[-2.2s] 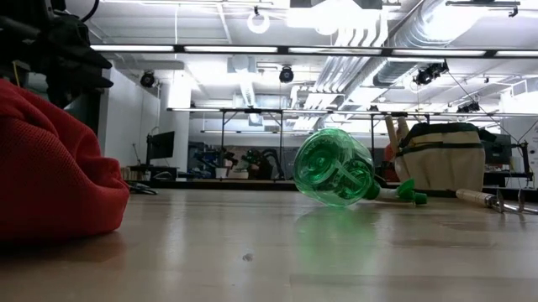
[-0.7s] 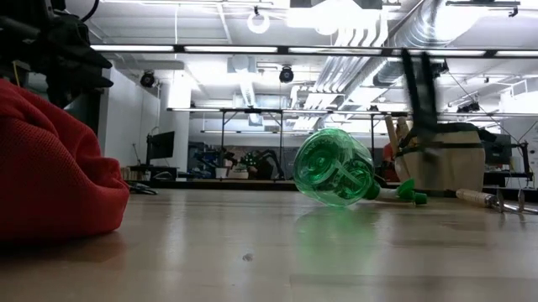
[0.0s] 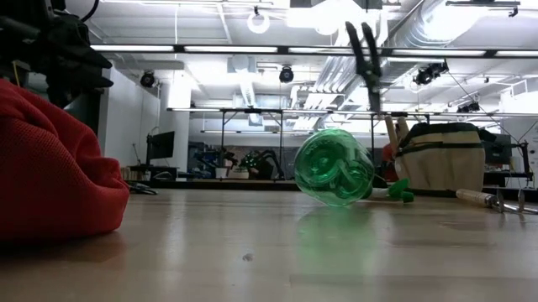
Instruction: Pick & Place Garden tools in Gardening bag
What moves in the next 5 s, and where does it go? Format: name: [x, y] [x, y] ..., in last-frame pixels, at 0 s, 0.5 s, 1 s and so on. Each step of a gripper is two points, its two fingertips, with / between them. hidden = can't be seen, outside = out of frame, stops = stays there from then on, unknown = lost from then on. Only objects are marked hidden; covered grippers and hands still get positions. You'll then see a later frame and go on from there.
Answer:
black pruning shears: [368, 67] [382, 71] [403, 78] [425, 85] [432, 88] [445, 77] [453, 81] [464, 94] [470, 96] [475, 96] [471, 100]
robot's right gripper: outside outside outside [411, 7]/[411, 7] [429, 9]/[429, 9] outside [472, 17]/[472, 17] [473, 22]/[473, 22] [471, 17]/[471, 17] [468, 19]/[468, 19] [460, 19]/[460, 19]

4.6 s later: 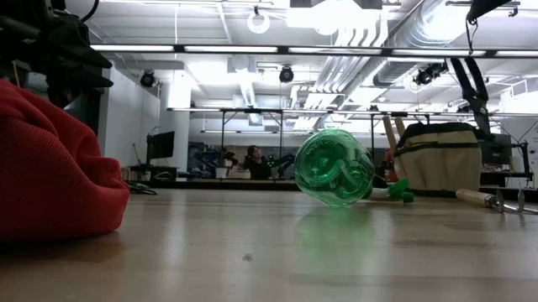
black pruning shears: [476, 96] [470, 101] [463, 106] [458, 113] [459, 128] [459, 140] stops
robot's right gripper: [467, 19]/[467, 19] [459, 20]/[459, 20] [455, 26]/[455, 26] [454, 36]/[454, 36] [454, 50]/[454, 50] [465, 61]/[465, 61] [479, 77]/[479, 77] [477, 83]/[479, 83] [456, 63]/[476, 66] [450, 59]/[472, 59] [413, 94]/[428, 92]

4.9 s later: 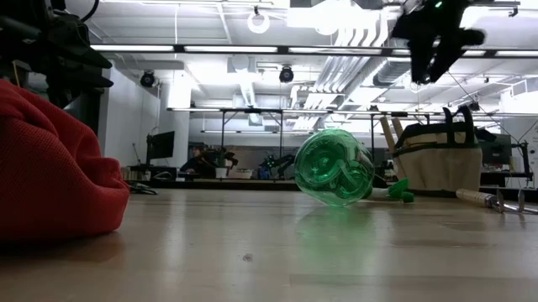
black pruning shears: [460, 143] [460, 143] [460, 143] [460, 143] [458, 143] [458, 143] [459, 143] [443, 141] [423, 138] [390, 132] [335, 128]
canvas gardening bag: [438, 159] [438, 159] [438, 159] [438, 159] [437, 159] [437, 159] [438, 159] [426, 159] [412, 159] [382, 155] [334, 155]
robot's right gripper: [416, 83]/[432, 83] [417, 118]/[428, 113] [423, 131]/[432, 127] [430, 130]/[435, 128] [431, 129]/[431, 129] [427, 130]/[428, 129] [432, 134]/[435, 132] [435, 133]/[436, 133] [405, 128]/[405, 128] [359, 115]/[359, 115] [309, 121]/[309, 121]

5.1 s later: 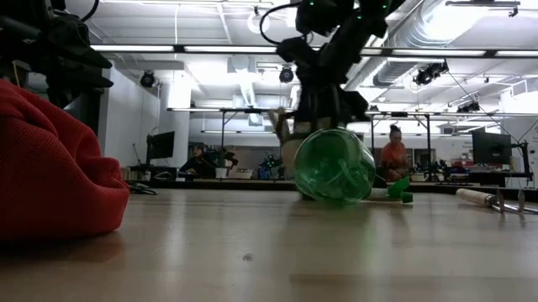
black pruning shears: [324, 128] [292, 134] [270, 140] [270, 142] [268, 146] stops
canvas gardening bag: [324, 155] [314, 157] [307, 158] stops
robot's right gripper: [298, 119]/[298, 119] [281, 119]/[281, 119] [281, 125]/[281, 125] [284, 126]/[284, 126] [279, 123]/[289, 129] [275, 115]/[290, 127] [279, 74]/[290, 90] [341, 59]/[344, 77] [388, 82]/[398, 105] [426, 128]/[449, 147] [456, 160]/[487, 170]

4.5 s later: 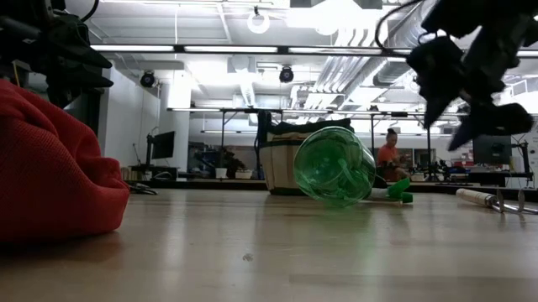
wooden-handled hand rake: [496, 200] [496, 200] [496, 200] [496, 200] [497, 200] [497, 200] [465, 174] [412, 129] hidden hidden hidden
robot's left gripper: [112, 84]/[112, 67] [112, 84]/[112, 68] [112, 84]/[112, 67] [112, 84]/[112, 67] [112, 84]/[112, 67] [114, 85]/[113, 69] [114, 85]/[114, 68] [123, 72]/[123, 54] [175, 18]/outside outside outside
robot's right gripper: [426, 128]/[449, 147] [456, 160]/[487, 170] [453, 191]/[487, 196] [462, 201]/[502, 207] [477, 204]/[513, 208] [495, 207]/[509, 208] [496, 205]/[504, 206] [417, 141]/[421, 145] [353, 14]/[352, 21] outside outside

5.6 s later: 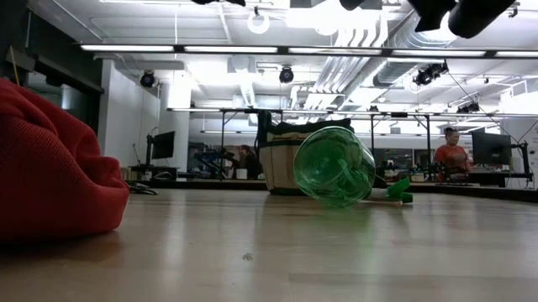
wooden-handled hand rake: hidden hidden hidden hidden hidden [306, 10] [298, 19] [285, 33] [281, 37] stops
robot's left gripper: outside outside outside outside outside outside [308, 9]/[311, 4] [296, 20]/[299, 18] [290, 26]/[293, 25] stops
robot's right gripper: outside outside outside outside outside outside outside outside outside outside outside/[292, 2]

